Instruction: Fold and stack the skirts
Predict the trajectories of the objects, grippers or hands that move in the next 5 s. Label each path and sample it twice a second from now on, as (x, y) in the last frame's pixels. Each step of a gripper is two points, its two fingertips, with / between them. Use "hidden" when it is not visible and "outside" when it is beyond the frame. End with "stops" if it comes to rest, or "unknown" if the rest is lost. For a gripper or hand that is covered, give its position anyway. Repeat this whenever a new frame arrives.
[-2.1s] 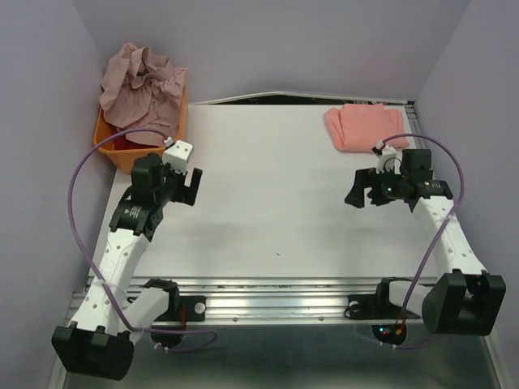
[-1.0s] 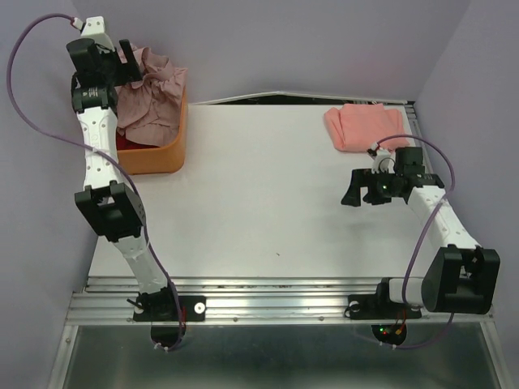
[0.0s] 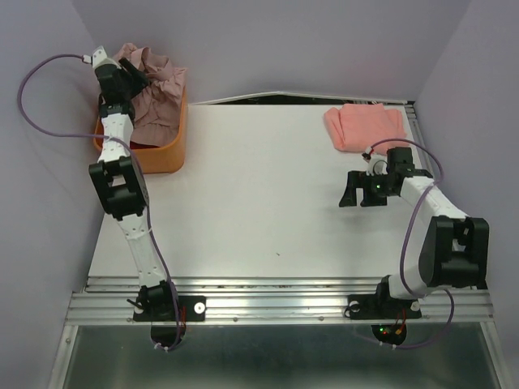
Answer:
dusty pink ruffled skirt: (145, 96) (146, 95) (147, 88) (178, 98) (260, 168) (291, 229) (288, 231) stops
robot's left gripper: (130, 85)/(143, 75) (135, 93)/(143, 86) (146, 76)/(146, 76) outside (250, 99)/(250, 99) (239, 231)/(239, 231) (231, 226)/(231, 226) (230, 224)/(230, 225) (228, 223)/(228, 224) (213, 209)/(217, 221) (221, 189)/(227, 209)
robot's right gripper: (340, 205)/(360, 205) (341, 206)/(361, 207) (341, 206)/(362, 206) (343, 183)/(364, 181) (357, 177)/(380, 170) (362, 198)/(380, 184) (310, 195)/(318, 187) (284, 189)/(292, 177) (279, 204)/(281, 193) (292, 194)/(292, 194) (303, 188)/(303, 188)

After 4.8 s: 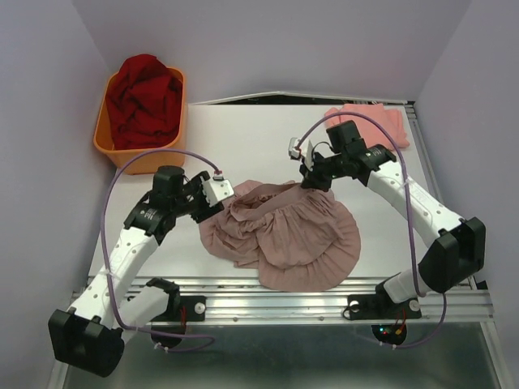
dusty pink ruffled skirt: (285, 233) (285, 233) (285, 233) (284, 229) (277, 194) (281, 120) (276, 153) (281, 178) (280, 160) (274, 102) (268, 146)
robot's left gripper: (209, 188)/(217, 207) (233, 203)/(235, 224) (240, 205)/(245, 225) (241, 206)/(241, 206) (230, 146)/(230, 146) (229, 80)/(229, 80) (233, 160)/(233, 160) (234, 180)/(234, 180) (235, 130)/(235, 130) (227, 90)/(227, 90) (229, 174)/(229, 174)
robot's right gripper: (302, 186)/(302, 186) (304, 188)/(304, 188) (305, 187)/(305, 187) (307, 185)/(307, 185) (316, 144)/(316, 144) (318, 68)/(318, 68) (314, 150)/(314, 150) (320, 172)/(320, 172) (313, 122)/(313, 122) (316, 91)/(316, 91) (305, 177)/(305, 177)

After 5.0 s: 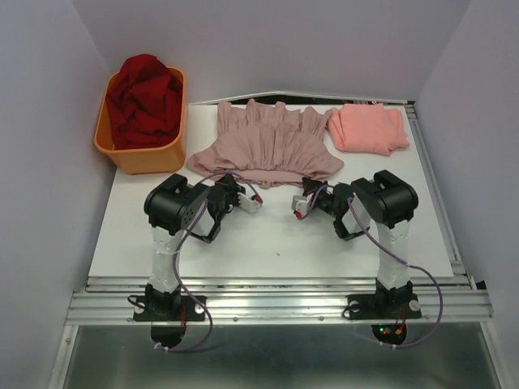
dusty pink ruffled skirt: (268, 146) (271, 145) (273, 173) (275, 191) (275, 194) (275, 194) (281, 202) (286, 209) stops
robot's left gripper: (229, 174)/(229, 174) (226, 145)/(226, 145) (234, 197)/(234, 197) (239, 230)/(239, 242) (240, 201)/(246, 216) (238, 200)/(241, 204) (291, 242)/(292, 247) (276, 176)/(285, 201) (226, 217)/(231, 239) (230, 219)/(230, 240) (230, 225)/(227, 239)
robot's right gripper: (305, 177)/(305, 177) (308, 153)/(308, 153) (316, 198)/(316, 198) (331, 240)/(327, 218) (320, 187)/(330, 163) (308, 201)/(319, 190) (310, 192)/(322, 179) (319, 171)/(334, 149) (317, 259)/(316, 231) (312, 276)/(307, 249) (308, 260)/(307, 257)

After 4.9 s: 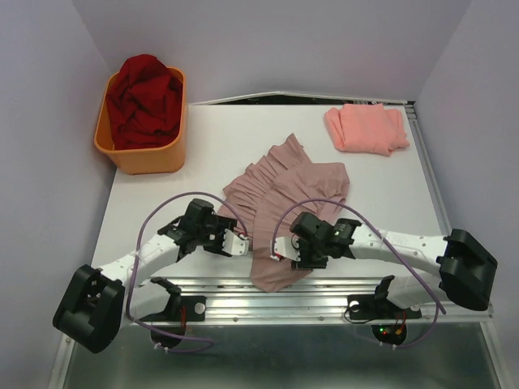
dusty pink ruffled skirt: (285, 209) (286, 209) (288, 210) (291, 203) (297, 192) (298, 188) (299, 192) (300, 193) (297, 194) (294, 199) (295, 200)
robot's left gripper: (229, 223)/(226, 241) (227, 233)/(227, 233) (224, 225)/(224, 225) (238, 184)/(238, 184) (263, 144)/(263, 144) (270, 142)/(271, 143) (240, 115)/(257, 131) (244, 192)/(259, 200) (258, 189)/(270, 193) (234, 151)/(249, 160) (275, 208)/(282, 230)
robot's right gripper: (309, 265)/(308, 256) (308, 250)/(308, 250) (314, 241)/(314, 241) (334, 220)/(334, 220) (352, 192)/(352, 192) (340, 191)/(340, 191) (339, 205)/(339, 205) (344, 167)/(357, 164) (338, 197)/(344, 197) (318, 226)/(321, 226) (319, 194)/(325, 193)

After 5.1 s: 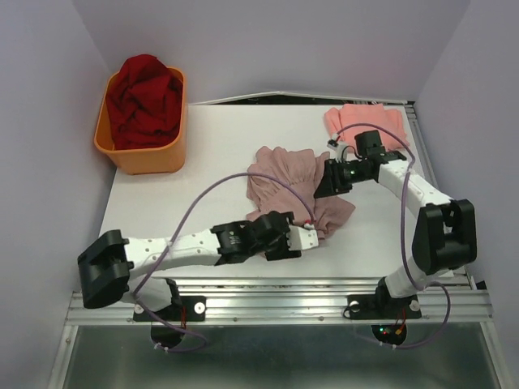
dusty pink ruffled skirt: (295, 199) (293, 200) (293, 200) (298, 216) (301, 232) (302, 240) (301, 239) (300, 233) stops
robot's left gripper: (282, 223)/(286, 245) (298, 236)/(299, 257) (297, 241)/(297, 241) (299, 254)/(299, 254) (301, 265)/(301, 265) (299, 221)/(299, 221) (292, 204)/(292, 204) (289, 206)/(289, 206) (286, 201)/(287, 207) (279, 156)/(293, 178) (281, 224)/(288, 224)
robot's right gripper: (313, 196)/(318, 195) (301, 220)/(305, 220) (302, 220)/(305, 220) (294, 200)/(300, 198) (288, 193)/(293, 191) (288, 215)/(289, 215) (289, 218)/(289, 218) (288, 216)/(289, 215) (299, 181)/(308, 180) (307, 162)/(317, 159) (293, 215)/(301, 221)

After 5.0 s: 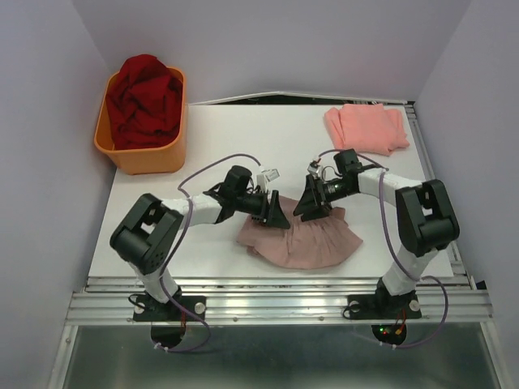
dusty pink ruffled skirt: (300, 234) (295, 217) (297, 212) (296, 211) (294, 204) (291, 202) (290, 201) (287, 194) (288, 161) (306, 139) (326, 125)
robot's left gripper: (282, 224)/(290, 225) (274, 209)/(282, 209) (285, 180)/(300, 206) (294, 209)/(299, 234) (292, 212)/(293, 217) (294, 211)/(295, 214) (295, 212)/(296, 215) (294, 204)/(297, 211) (264, 170)/(279, 194) (250, 181)/(266, 203) (251, 181)/(266, 204)
robot's right gripper: (293, 214)/(301, 220) (289, 205)/(298, 209) (306, 177)/(322, 177) (331, 198)/(349, 209) (330, 200)/(349, 212) (313, 204)/(324, 216) (305, 197)/(314, 211) (299, 198)/(301, 200) (299, 154)/(301, 154) (317, 132)/(319, 132) (343, 116)/(345, 115)

